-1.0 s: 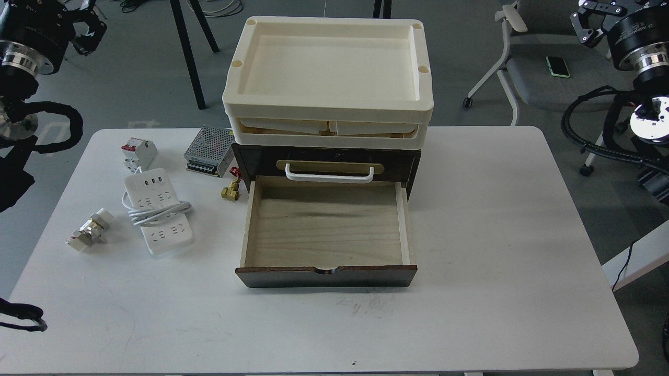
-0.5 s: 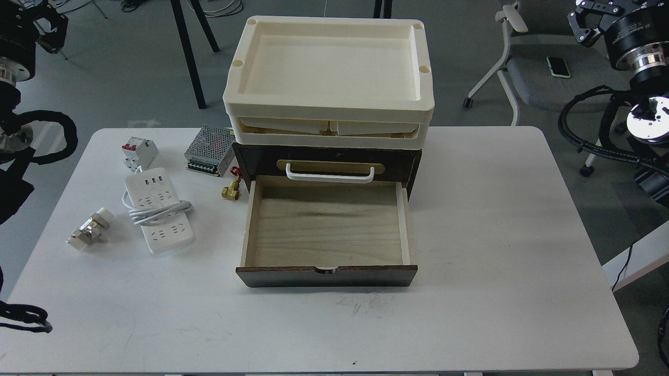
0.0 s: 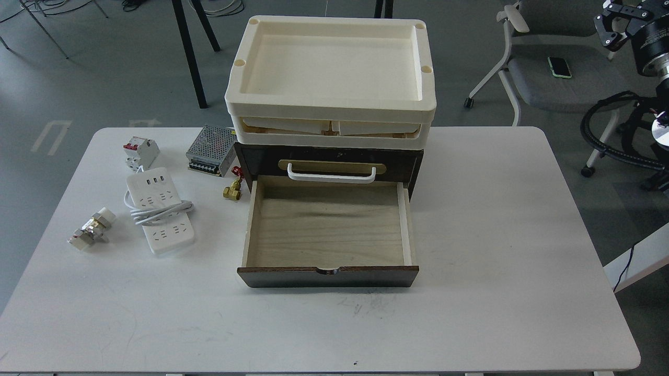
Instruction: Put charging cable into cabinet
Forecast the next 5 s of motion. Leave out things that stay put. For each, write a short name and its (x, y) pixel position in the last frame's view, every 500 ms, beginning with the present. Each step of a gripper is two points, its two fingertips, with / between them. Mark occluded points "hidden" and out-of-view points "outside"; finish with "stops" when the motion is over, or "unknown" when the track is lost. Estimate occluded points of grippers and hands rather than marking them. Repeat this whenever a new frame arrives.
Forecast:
white power strip with wrapped cable: (159, 211) (159, 211) (159, 211) (159, 211) (154, 207) (140, 194) (127, 182) (187, 203) (262, 215) (301, 218) (305, 216)
robot's left gripper: outside (157, 119)/(126, 109) (168, 188)/(138, 160) (181, 212)/(153, 188) (167, 212)/(153, 198) (165, 198)/(165, 198) (121, 169)/(121, 169) (227, 188)/(227, 188) (278, 189)/(278, 189) (291, 197)/(291, 197) (291, 194)/(288, 195)
robot's right gripper: outside outside outside outside/(662, 0) outside outside outside outside outside outside outside

